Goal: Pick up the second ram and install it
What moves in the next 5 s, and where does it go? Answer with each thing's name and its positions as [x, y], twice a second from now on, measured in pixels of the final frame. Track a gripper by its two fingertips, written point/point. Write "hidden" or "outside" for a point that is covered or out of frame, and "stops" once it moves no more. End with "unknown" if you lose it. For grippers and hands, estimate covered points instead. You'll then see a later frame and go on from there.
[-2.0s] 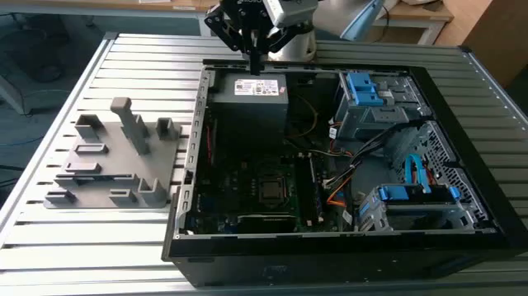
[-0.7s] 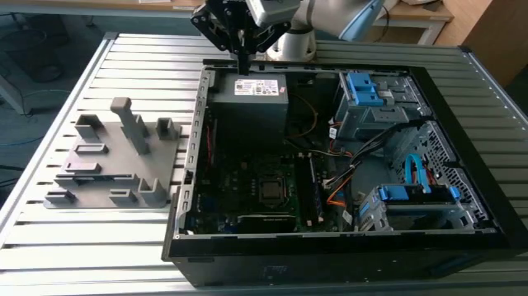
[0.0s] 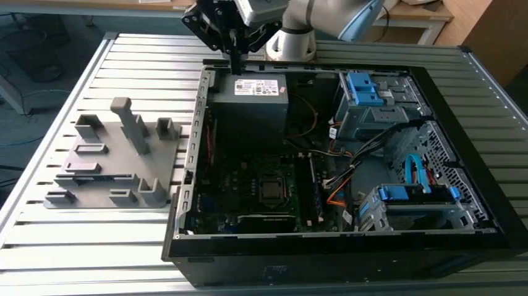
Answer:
gripper: [237, 71]/[236, 71] [230, 71]/[230, 71] [224, 71]/[224, 71] [219, 70]/[219, 70] [214, 70]/[214, 70] [209, 70]/[209, 70] [204, 70]/[203, 70] [198, 70]/[198, 70] [194, 70]/[193, 70] [189, 70]/[188, 70] [183, 70]/[183, 70]

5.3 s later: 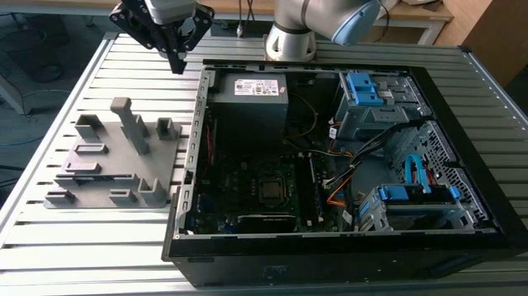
gripper: [180, 69]/[180, 69] [176, 69]/[176, 69] [171, 69]/[171, 69] [166, 69]/[166, 69] [163, 69]/[162, 69] [158, 70]/[158, 70] [152, 70]/[152, 70] [147, 71]/[147, 71] [143, 71]/[143, 71] [140, 72]/[140, 72] [138, 72]/[138, 72]

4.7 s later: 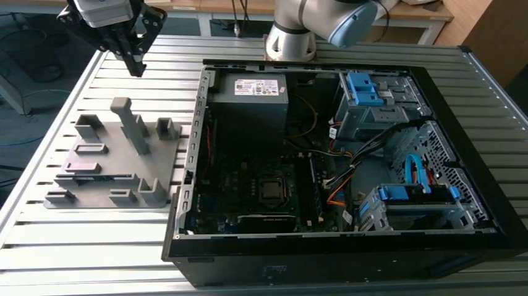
gripper: [139, 72]/[139, 72] [137, 72]/[137, 72] [134, 73]/[133, 73] [131, 74]/[130, 74] [127, 75]/[127, 75] [123, 76]/[122, 76] [117, 79]/[117, 79] [111, 83]/[111, 83] [105, 88]/[104, 88] [100, 93]/[100, 93] [94, 97]/[94, 97]

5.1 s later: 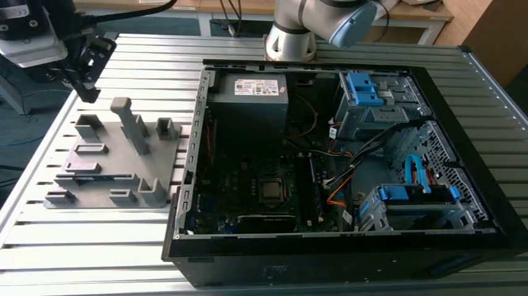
gripper: [92, 98]/[92, 98] [90, 101]/[90, 101] [88, 104]/[88, 104] [86, 105]/[86, 105] [84, 107]/[84, 107] [83, 108]/[82, 108] [81, 109]/[81, 109] [80, 111]/[80, 111] [79, 112]/[79, 112] stops

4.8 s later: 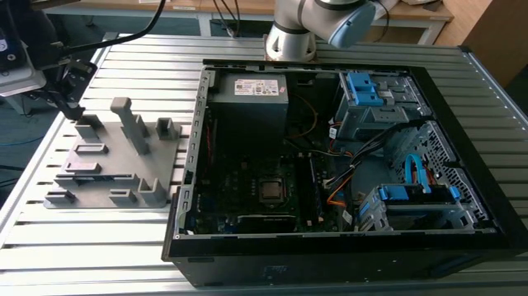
gripper: [77, 115]/[77, 115] [75, 116]/[75, 116] [74, 118]/[74, 118] [73, 120]/[73, 120] [72, 122]/[72, 122] [71, 124]/[71, 124] [70, 126]/[70, 126] [70, 128]/[70, 128] [69, 129]/[69, 129] [69, 131]/[69, 131] [69, 135]/[68, 135]

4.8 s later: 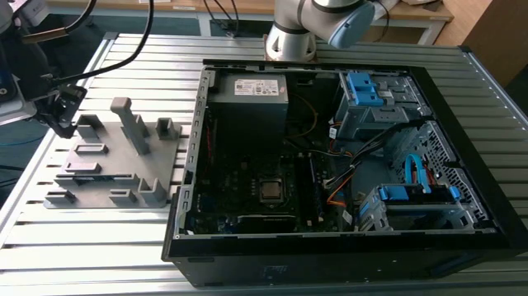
gripper: [69, 133]/[68, 133] [69, 138]/[69, 138] [71, 142]/[71, 142] [75, 146]/[75, 146] [80, 149]/[80, 149] [84, 152]/[84, 152] [85, 153]/[85, 153] [86, 155]/[86, 154] [87, 156]/[87, 156] stops

